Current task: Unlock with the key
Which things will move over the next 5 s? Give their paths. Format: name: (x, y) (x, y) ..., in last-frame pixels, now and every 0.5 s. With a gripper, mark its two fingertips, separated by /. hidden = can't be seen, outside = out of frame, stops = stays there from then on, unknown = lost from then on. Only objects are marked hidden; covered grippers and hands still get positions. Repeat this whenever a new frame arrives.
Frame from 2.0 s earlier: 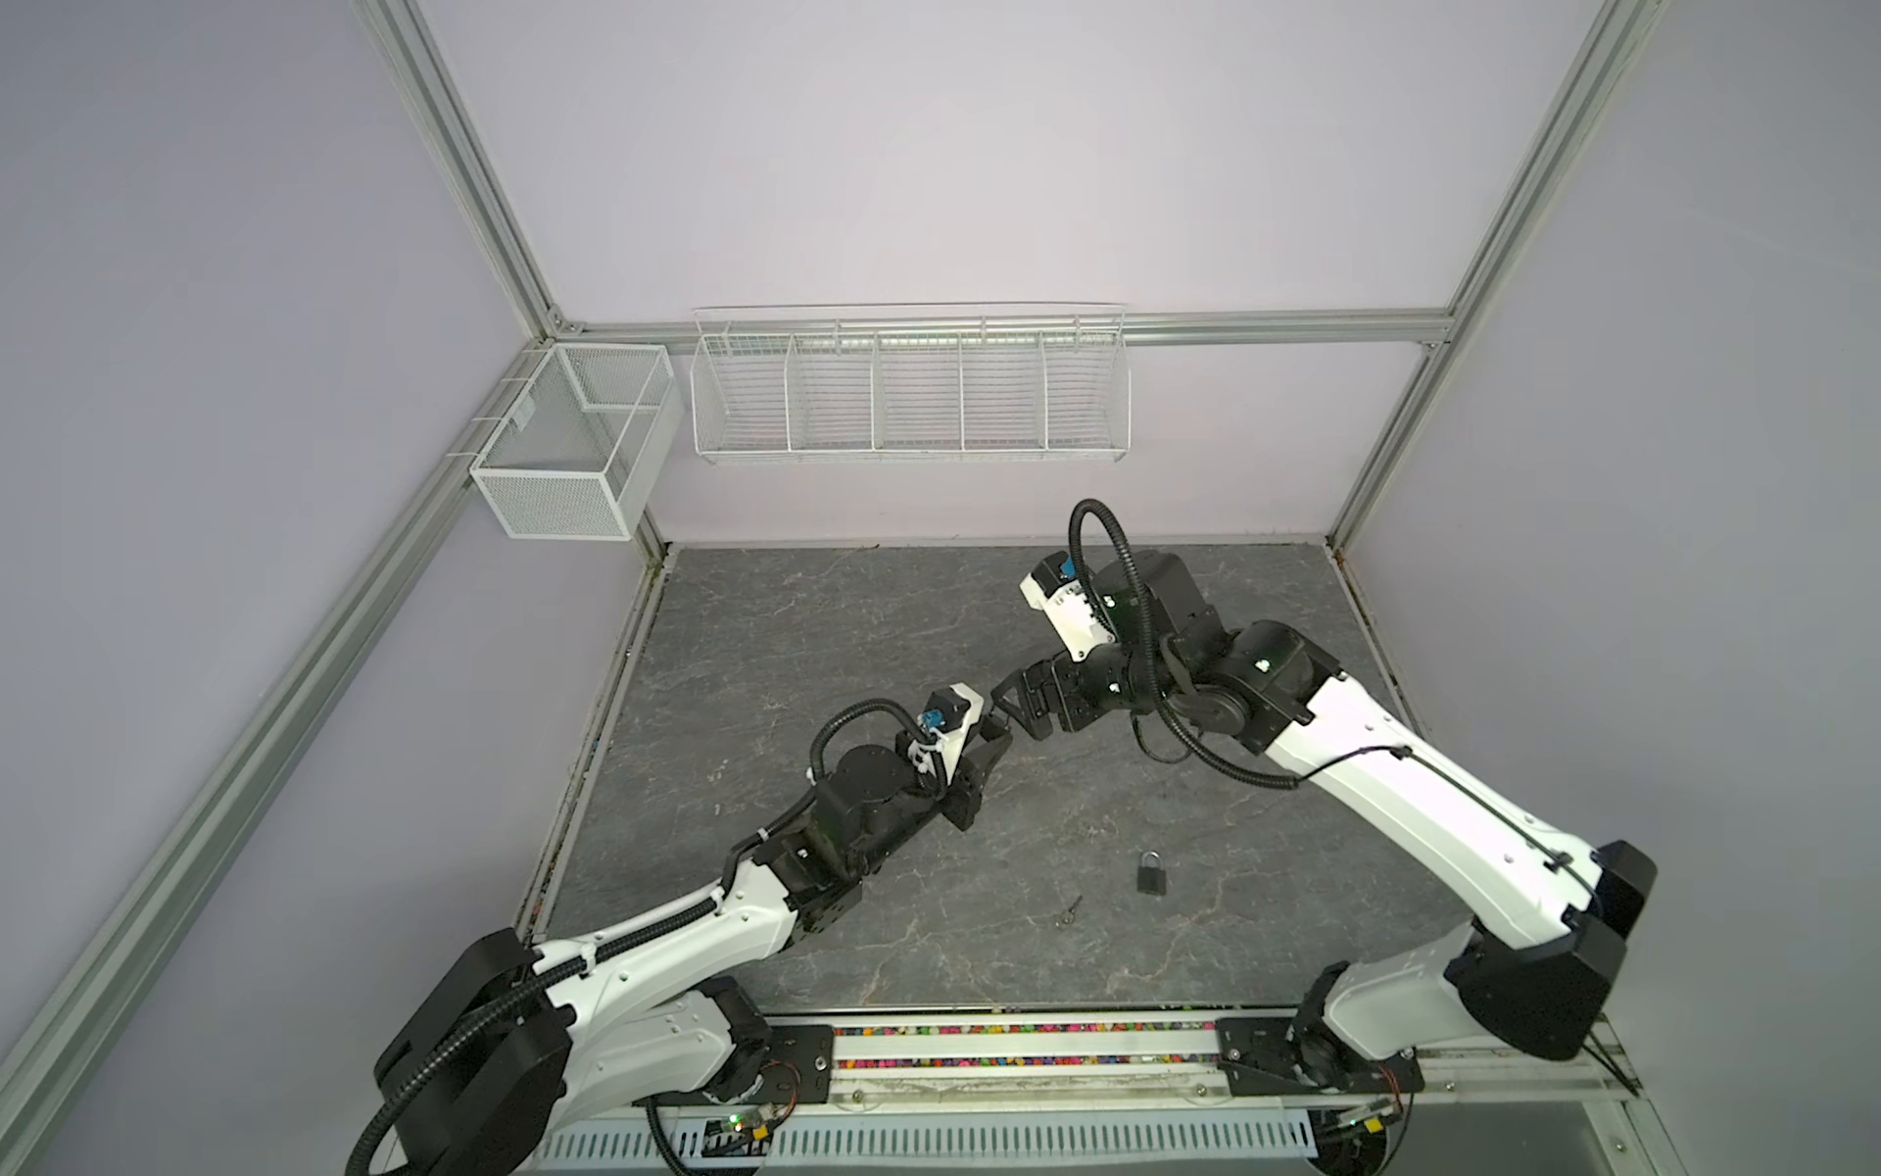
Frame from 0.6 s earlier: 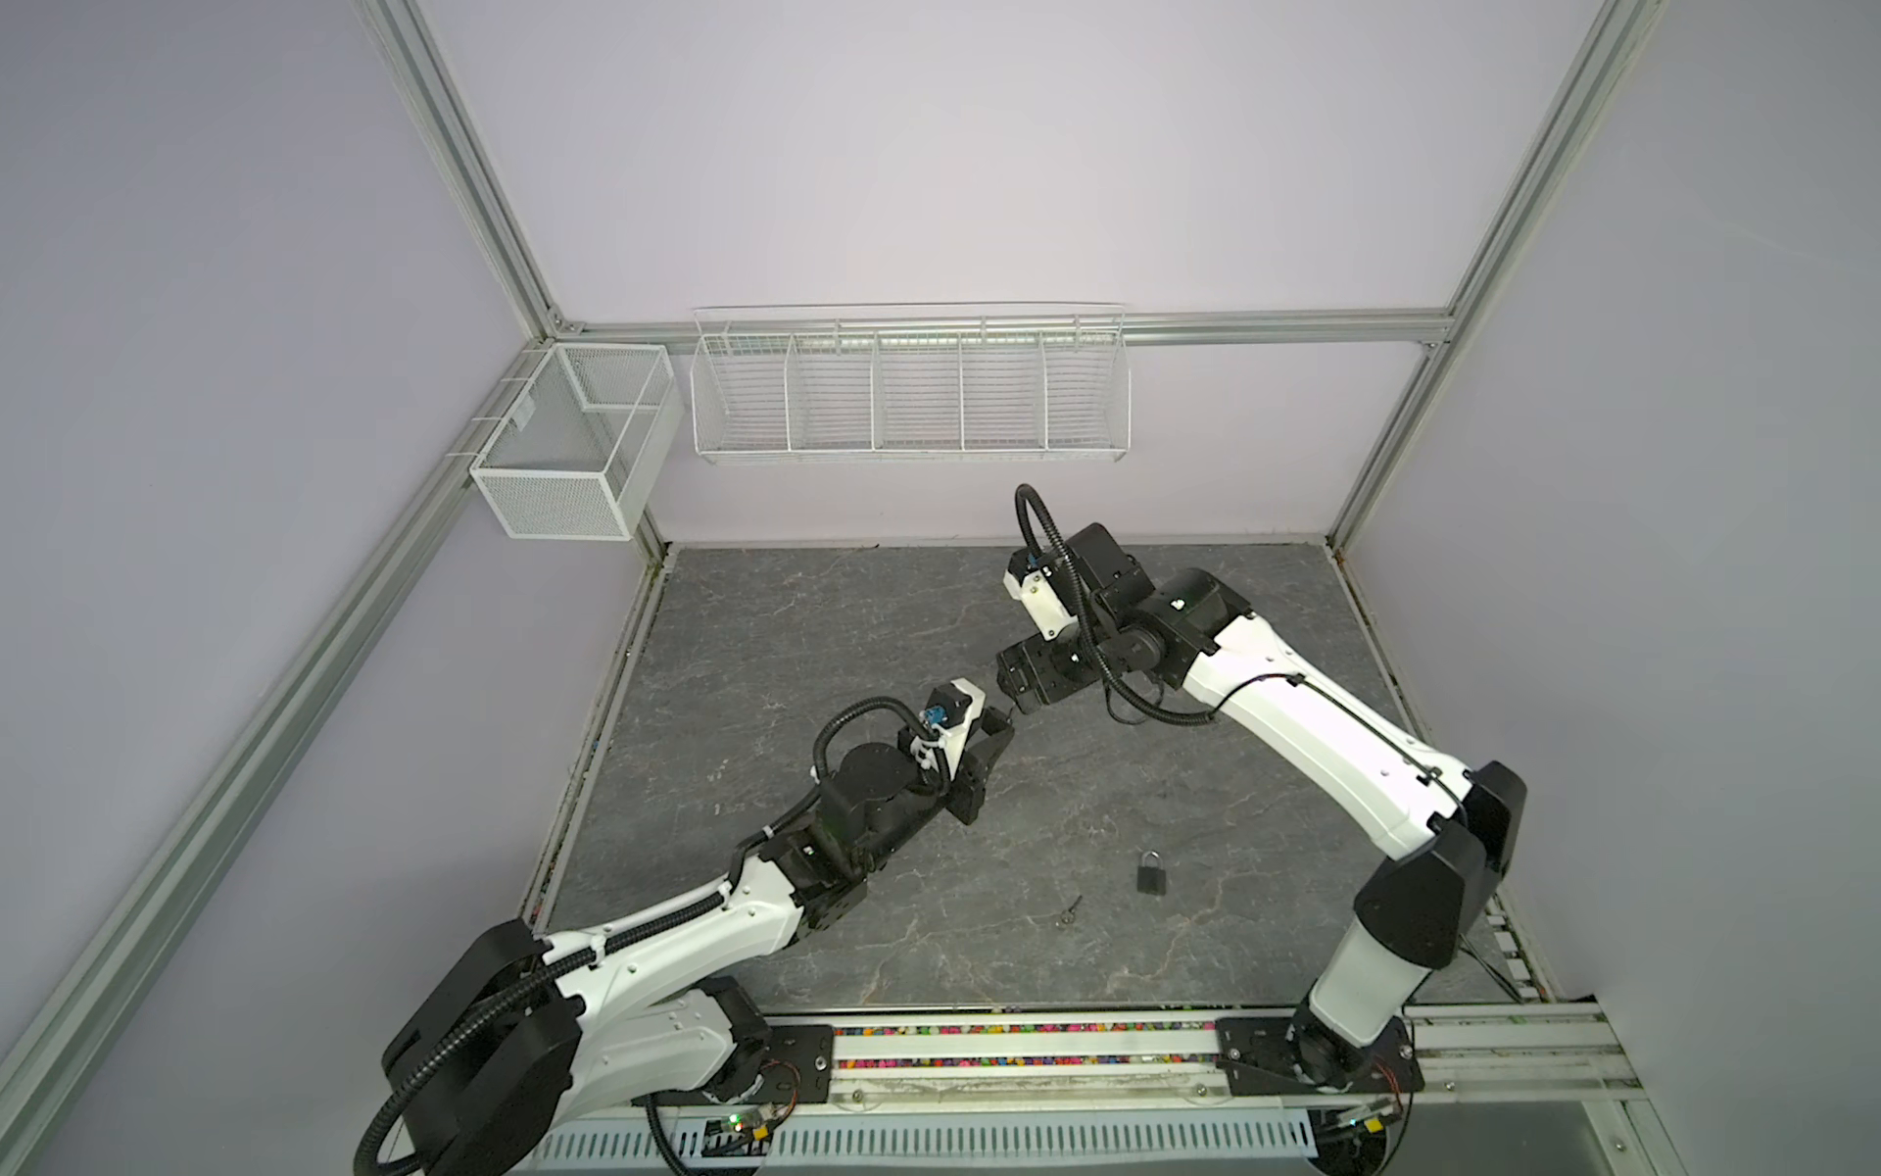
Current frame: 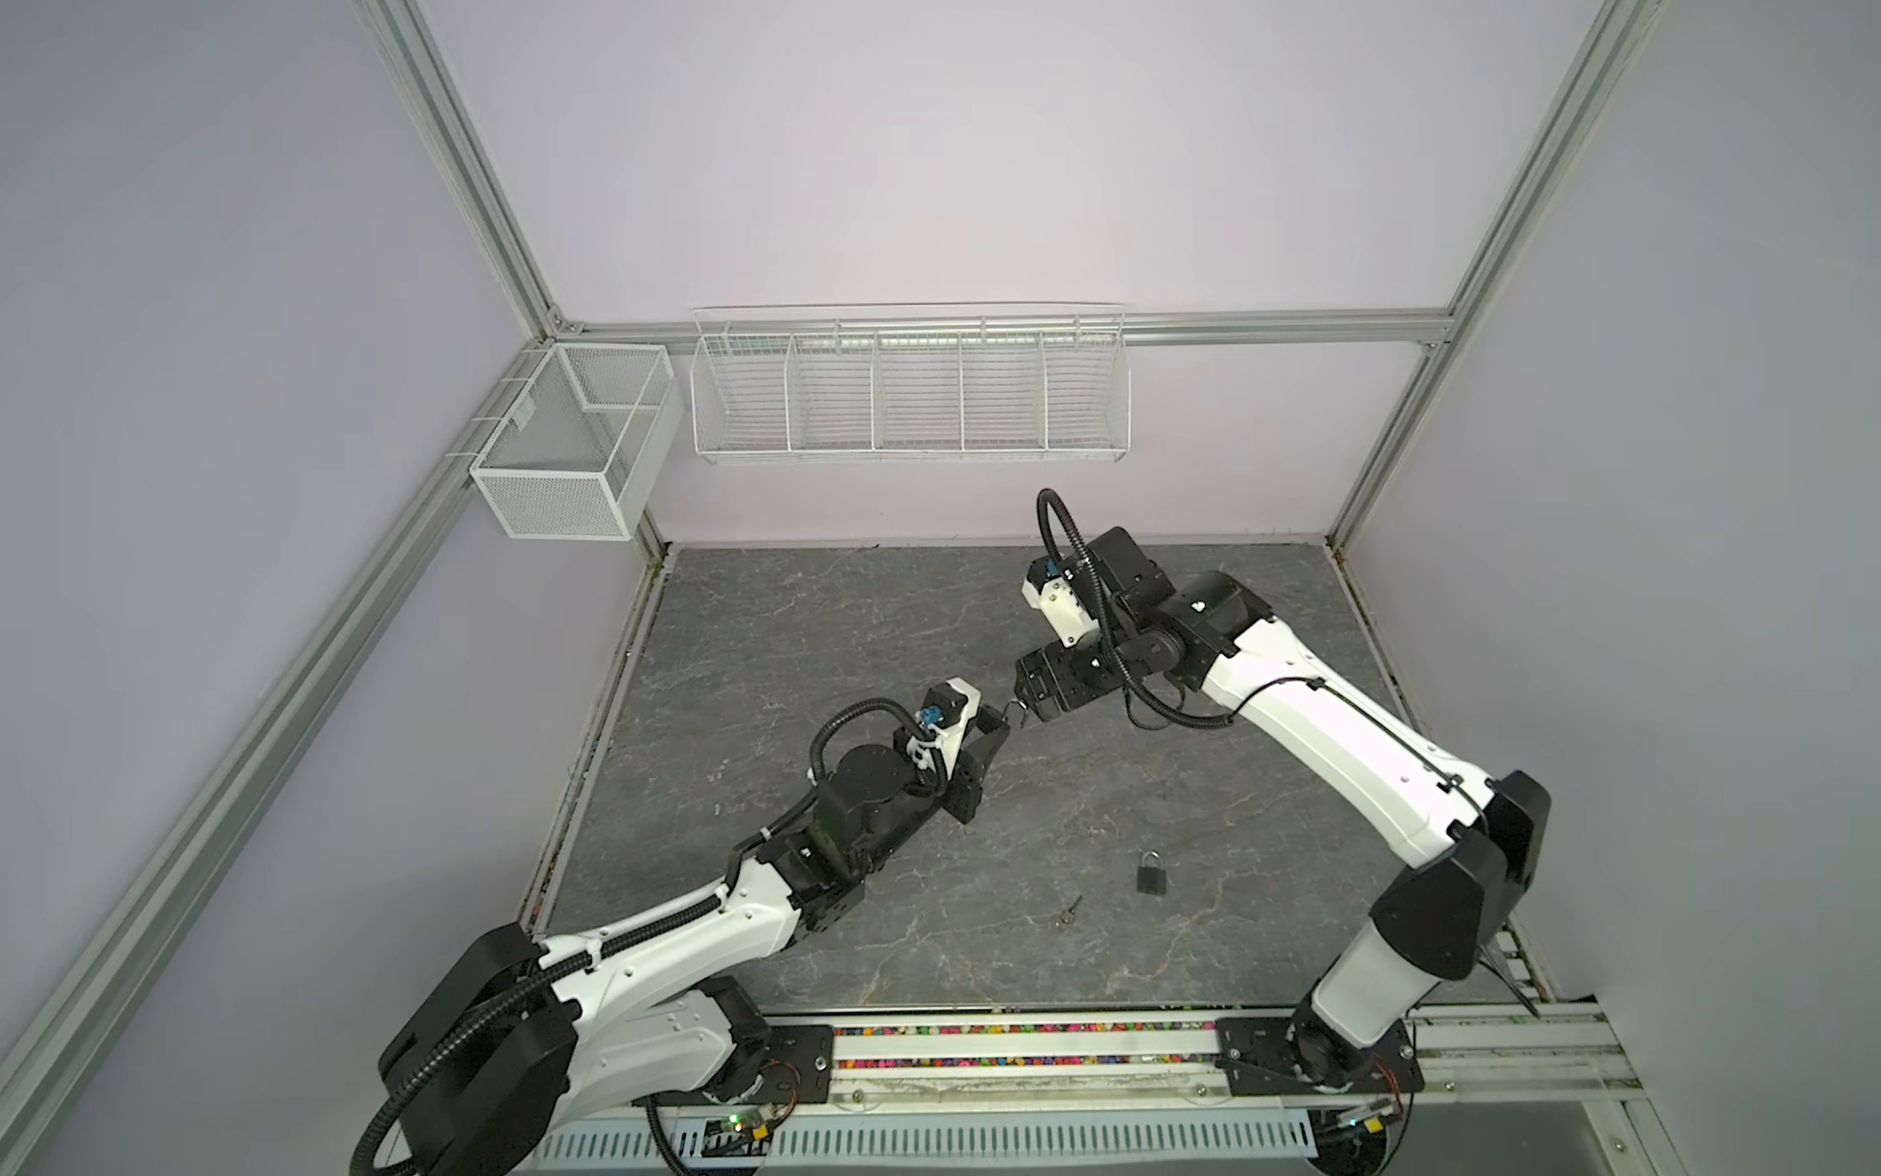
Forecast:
small black padlock: (1005, 714) (995, 703) (979, 679) hidden hidden hidden hidden (949, 753) stops
robot's left gripper: (984, 715)/(1004, 729) (965, 708)/(987, 718) (942, 709)/(965, 711) (940, 740)/(961, 741) (938, 756)/(959, 756) (936, 759)/(960, 760) (933, 746)/(975, 746) (921, 725)/(967, 722) (905, 764)/(949, 764) (902, 770)/(945, 769) (890, 769)/(934, 766)
robot's right gripper: (1020, 693)/(1079, 665) (1058, 701)/(1119, 676) (1089, 739)/(1150, 727) (1088, 732)/(1148, 730) (1084, 726)/(1143, 725) (1084, 728)/(1144, 727) (1086, 738)/(1145, 737) (1083, 769)/(1145, 772) (1060, 891)/(1128, 888) (1024, 922)/(1092, 919) (987, 906)/(1054, 899)

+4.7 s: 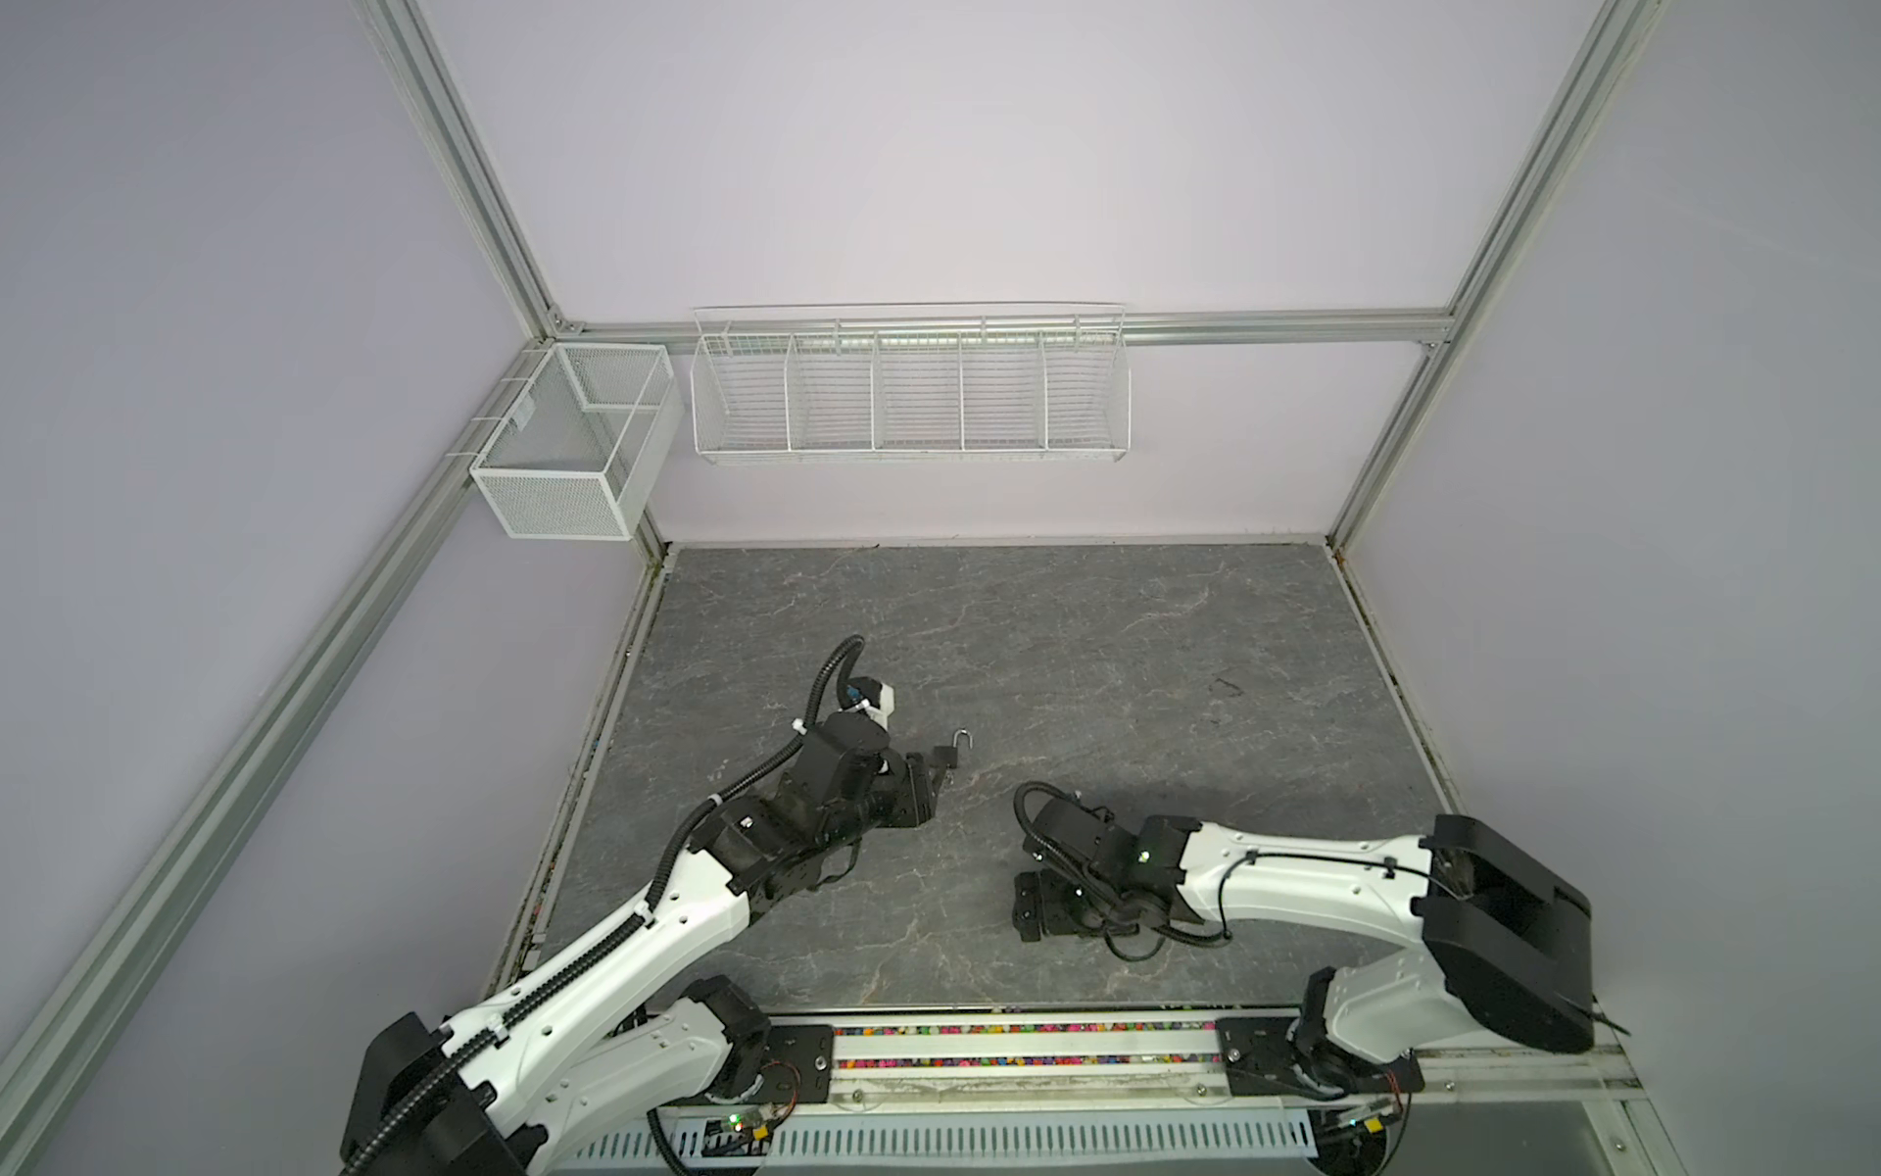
robot's left gripper: (899, 770)/(942, 768) (882, 764)/(926, 760) (882, 762)/(925, 756) (883, 763)/(925, 754) (879, 765)/(921, 756) (877, 764)/(919, 754) (878, 766)/(920, 756) (879, 764)/(921, 754) (889, 757)/(927, 742) (925, 734)/(944, 705) (956, 710)/(957, 667)
robot's right gripper: (1015, 920)/(1083, 917) (971, 903)/(1041, 887) (1035, 933)/(1083, 905) (1047, 947)/(1079, 919) (1053, 940)/(1076, 920) (1059, 935)/(1075, 919) (1059, 926)/(1069, 916) (1058, 916)/(1061, 914) (1055, 878)/(1058, 876) (1047, 792)/(1050, 790) (979, 696)/(982, 695)

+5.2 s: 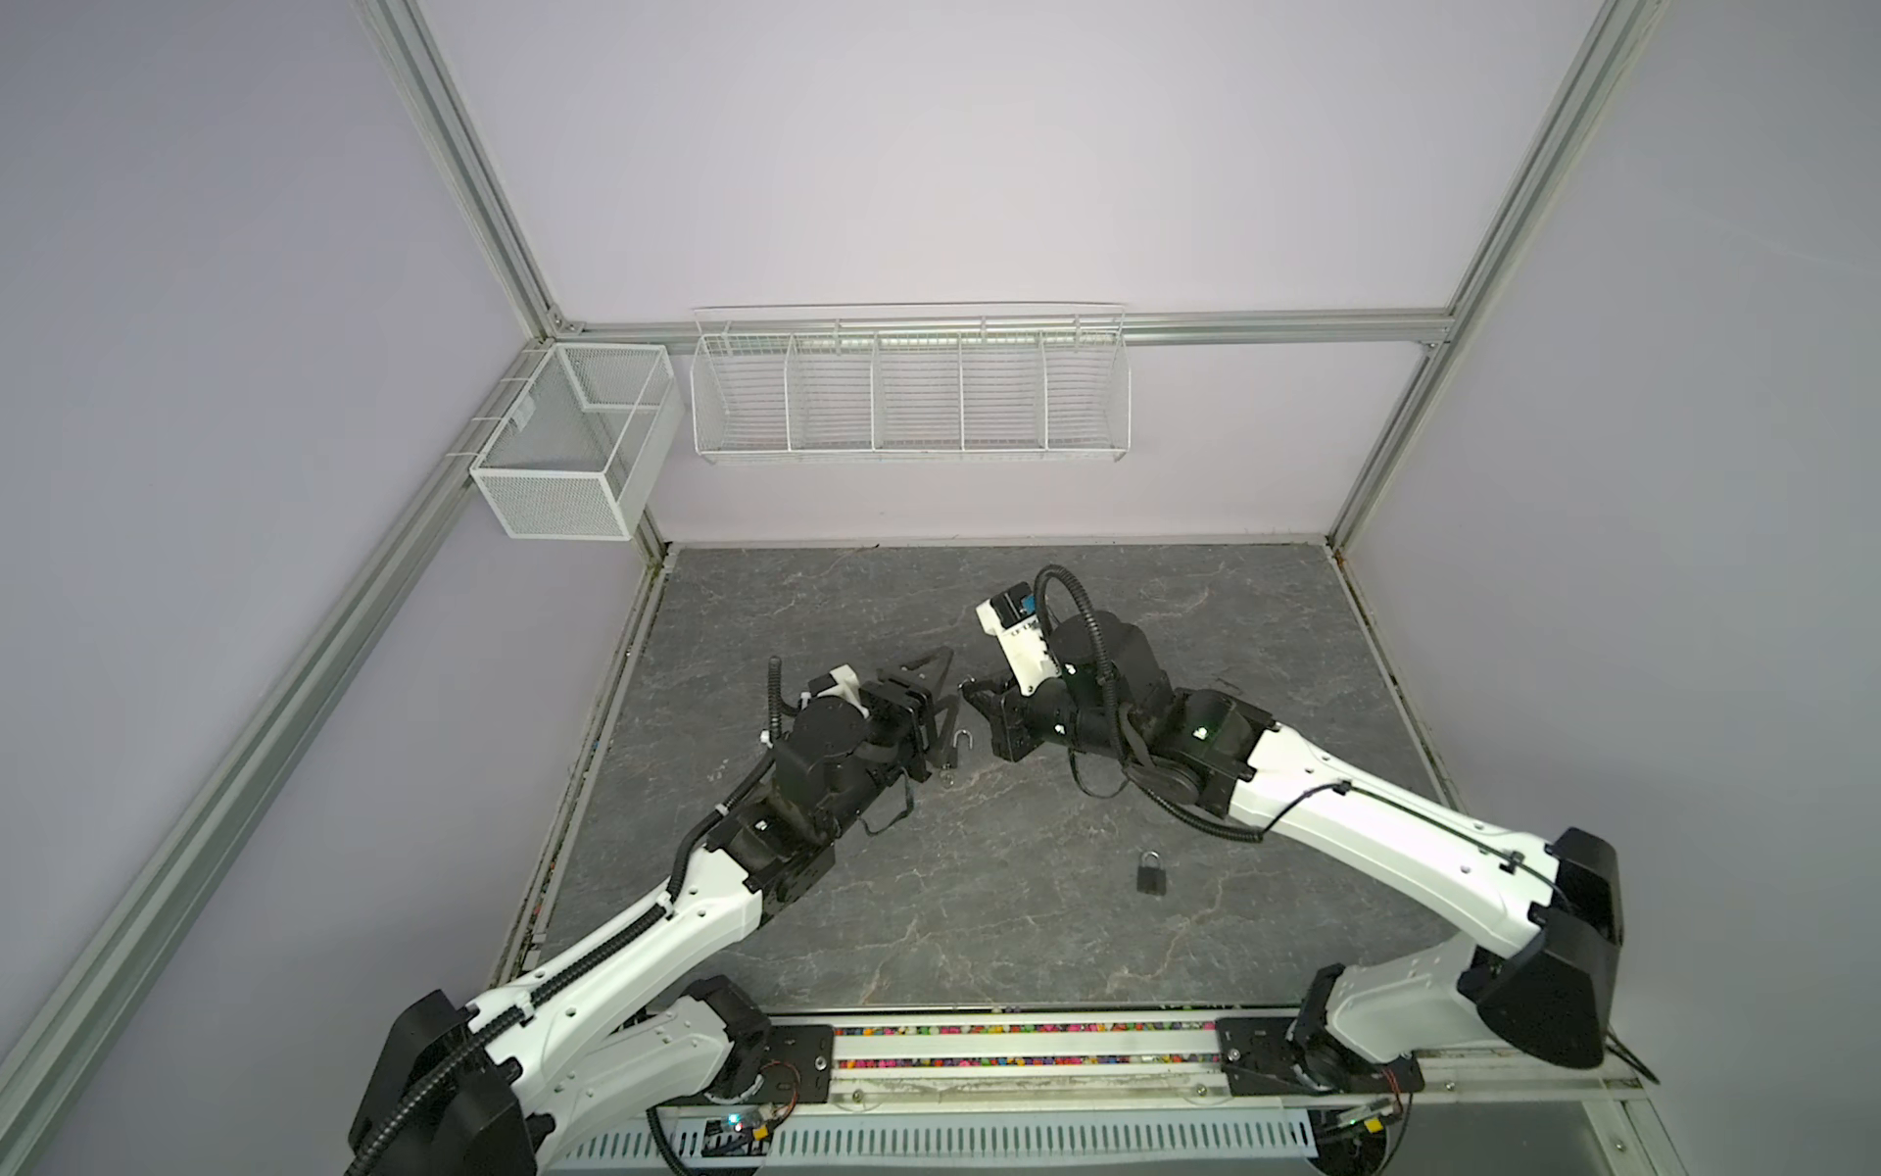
small silver key: (961, 688) (944, 682) (944, 680) (946, 677) (946, 676) (960, 649) (1017, 668) (1038, 650) stops
robot's left gripper: (955, 698)/(949, 653) (962, 683)/(949, 639) (939, 679)/(925, 648) (931, 669)/(929, 664) (930, 665)/(929, 662) (943, 621)/(945, 620) (1022, 640)/(1024, 641) (1040, 619)/(1042, 620) stops
robot's right gripper: (964, 691)/(967, 689) (942, 678)/(945, 676) (944, 687)/(946, 685) (952, 685)/(954, 683) (944, 694)/(972, 674) (1019, 710)/(1054, 688) (1045, 689)/(1062, 682) (1037, 662)/(1044, 658) stops

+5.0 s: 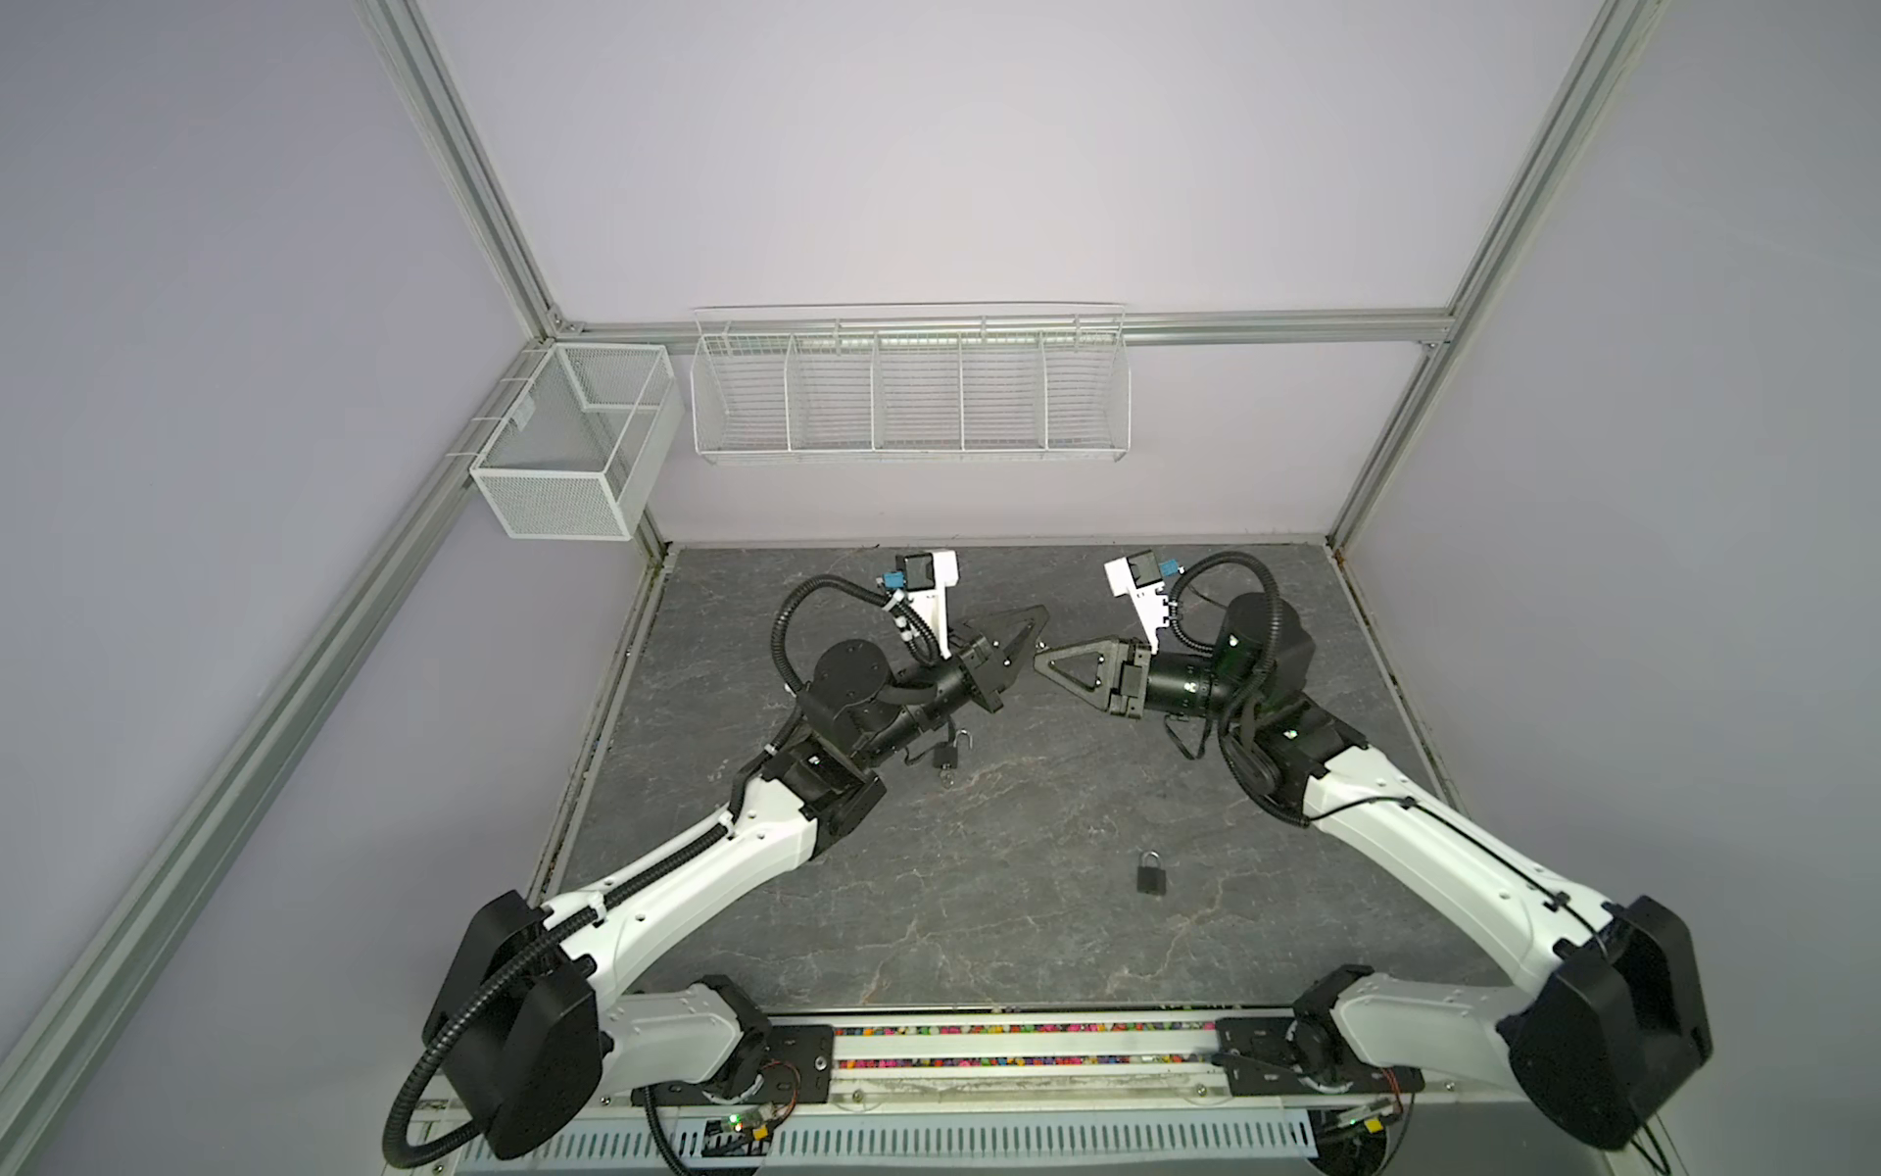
small silver key: (1040, 647) (1041, 646) (1045, 644) (1050, 642) (1073, 641) (1161, 643) (1199, 682) (1208, 685) (1219, 682) stops
robot's left gripper: (1043, 613)/(1045, 614) (1041, 610)/(1043, 610) (1045, 607)/(1047, 608) (1045, 608)/(1052, 610) (1022, 591)/(1052, 598) (1044, 706)/(1090, 709) (1138, 857)/(1196, 878) (1140, 887)/(1194, 912) (1129, 873)/(1177, 892) stops
robot's right gripper: (1033, 662)/(1035, 661) (1035, 661)/(1035, 660) (1036, 660)/(1036, 660) (1042, 662)/(1043, 662) (1059, 658)/(1059, 658) (1159, 670)/(1160, 670) (1195, 704)/(1196, 705) (1203, 714)/(1205, 714) (1215, 705)/(1217, 706) stops

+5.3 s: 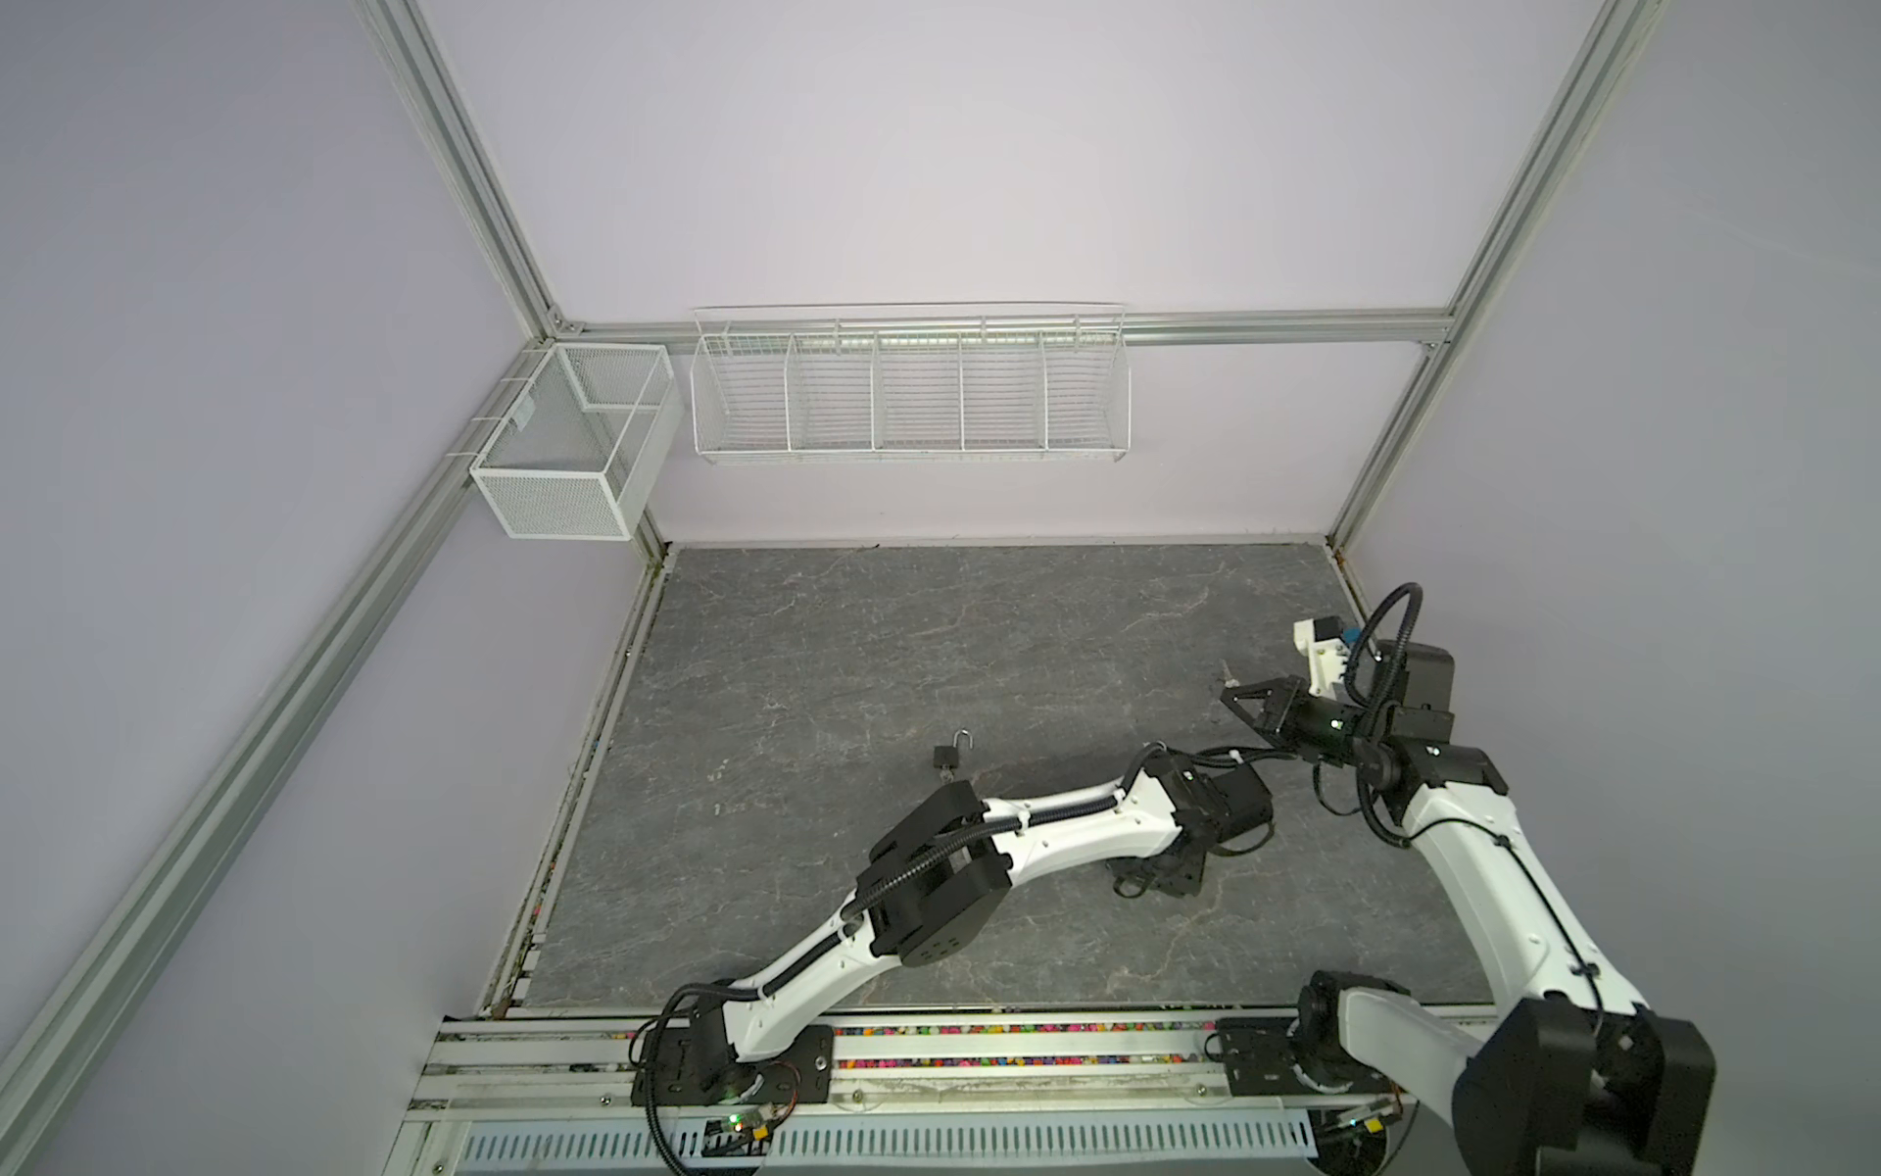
small silver key: (1228, 676) (1228, 676) (1202, 702) (1155, 742) (1088, 748) (1057, 736) (1052, 729) stops
robot's left gripper: (1134, 873)/(1164, 883) (1136, 873)/(1160, 881) (1097, 809)/(1122, 811) (1023, 719)/(1046, 711) (1019, 702)/(1041, 693) stops
robot's right gripper: (1222, 696)/(1223, 697) (1221, 696)/(1223, 697) (1225, 702)/(1227, 703) (1150, 762)/(1152, 762) (1056, 779)/(1059, 779) (1054, 752)/(1056, 752) (1046, 745)/(1048, 745) stops

